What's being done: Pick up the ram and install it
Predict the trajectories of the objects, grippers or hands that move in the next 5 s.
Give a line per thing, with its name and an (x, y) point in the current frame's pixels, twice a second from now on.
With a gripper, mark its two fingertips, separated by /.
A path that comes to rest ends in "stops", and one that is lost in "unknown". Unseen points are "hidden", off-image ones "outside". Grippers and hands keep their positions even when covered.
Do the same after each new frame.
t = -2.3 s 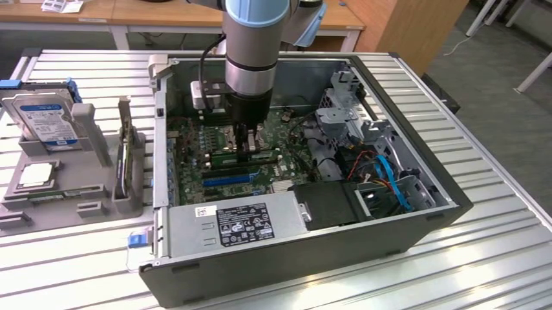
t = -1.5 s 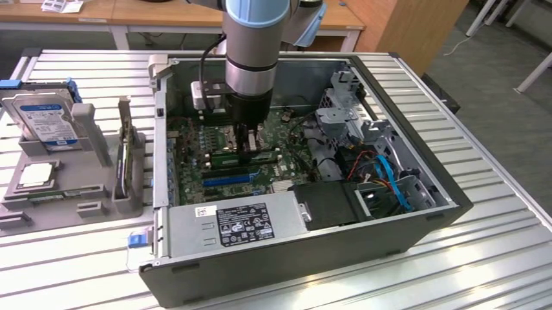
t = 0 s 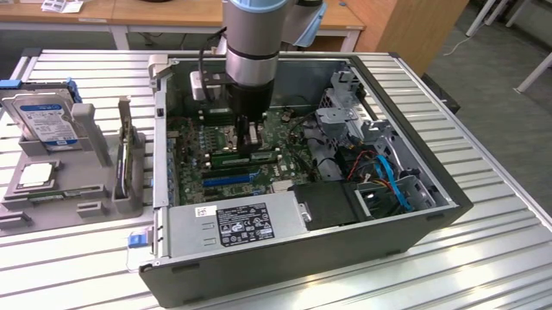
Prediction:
gripper: (242, 149)/(243, 156) (243, 141)/(244, 147) (244, 132)/(245, 139) (244, 123)/(246, 130) (245, 123)/(246, 130) (245, 123)/(246, 130) (245, 126)/(246, 126) (245, 126)/(246, 126) (245, 126)/(246, 126) (246, 126)/(246, 126) (255, 126)/(255, 126)

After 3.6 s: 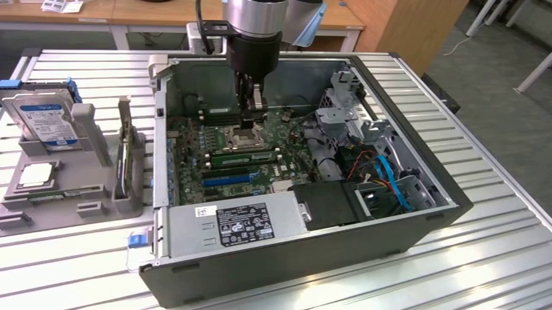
gripper: (245, 126)/(246, 126) (245, 126)/(246, 126) (246, 126)/(247, 126) (258, 125)/(258, 126) (270, 125)/(270, 125) (273, 125)/(273, 125) (273, 128)/(273, 128) (272, 132)/(272, 132) (272, 135)/(272, 135) (271, 138)/(271, 138) (271, 141)/(271, 142)

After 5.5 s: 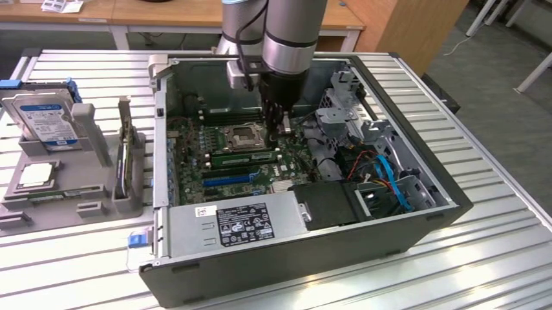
gripper: (270, 145)/(270, 145) (269, 148)/(269, 148) (269, 151)/(269, 151) (268, 154)/(268, 154) (268, 151)/(268, 151) (258, 152)/(258, 152) (247, 153)/(247, 153) (241, 154)/(241, 154) (236, 154)/(236, 155) (229, 155)/(229, 155) (221, 156)/(221, 156)

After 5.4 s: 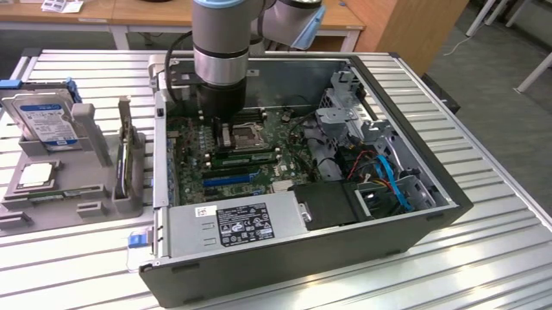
gripper: (221, 156)/(221, 156) (219, 156)/(219, 156) (218, 157)/(218, 158) (218, 159)/(218, 159) (218, 152)/(219, 153) (227, 149)/(227, 150) (239, 148)/(239, 148) (251, 147)/(251, 147) (257, 141)/(257, 141) (259, 133)/(259, 133) (260, 124)/(260, 124)

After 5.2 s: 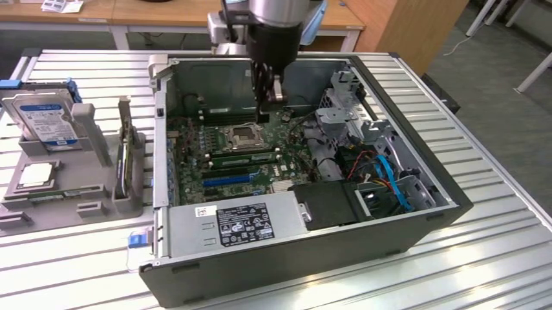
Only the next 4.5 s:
gripper: (261, 120)/(261, 121) (263, 111)/(263, 111) stops

